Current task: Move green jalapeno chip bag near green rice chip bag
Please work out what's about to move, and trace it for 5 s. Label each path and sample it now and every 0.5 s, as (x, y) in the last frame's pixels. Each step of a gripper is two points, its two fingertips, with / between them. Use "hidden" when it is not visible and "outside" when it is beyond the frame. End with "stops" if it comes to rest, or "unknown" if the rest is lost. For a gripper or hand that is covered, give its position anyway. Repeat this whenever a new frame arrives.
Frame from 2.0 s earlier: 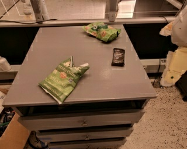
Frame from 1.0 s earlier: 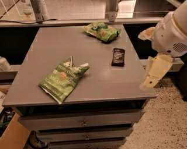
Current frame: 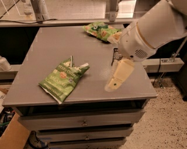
green jalapeno chip bag: (63, 79) (63, 79) (63, 79) (62, 79) (59, 80) (67, 73) (77, 61) (82, 55) (86, 50) (99, 41) (113, 30)
robot gripper: (108, 90)/(108, 40) (88, 91)/(92, 48) (72, 93)/(80, 54) (65, 91)/(74, 59) (61, 85)/(67, 67) (70, 73)/(74, 63) (81, 58)/(85, 52) (86, 52)/(90, 45) (90, 45)/(94, 39) (104, 37)/(108, 31) (117, 27)/(121, 21)

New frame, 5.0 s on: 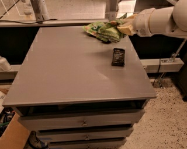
green jalapeno chip bag: (113, 30) (119, 32) (123, 36) (124, 39) (120, 39) (115, 38) (112, 37) (112, 38) (112, 39) stops
green rice chip bag: (102, 32) (102, 32) (102, 32) (102, 32) (101, 31) (99, 30) stops
robot gripper: (117, 27)/(121, 21) (124, 29)/(127, 23) (127, 34)/(131, 28) (128, 37)/(131, 32) (123, 37)/(127, 31) (119, 36)/(122, 30) (116, 34)/(119, 29) (114, 37)/(118, 28) (113, 44)/(121, 23) (115, 47)/(128, 17) (126, 44)/(142, 11)

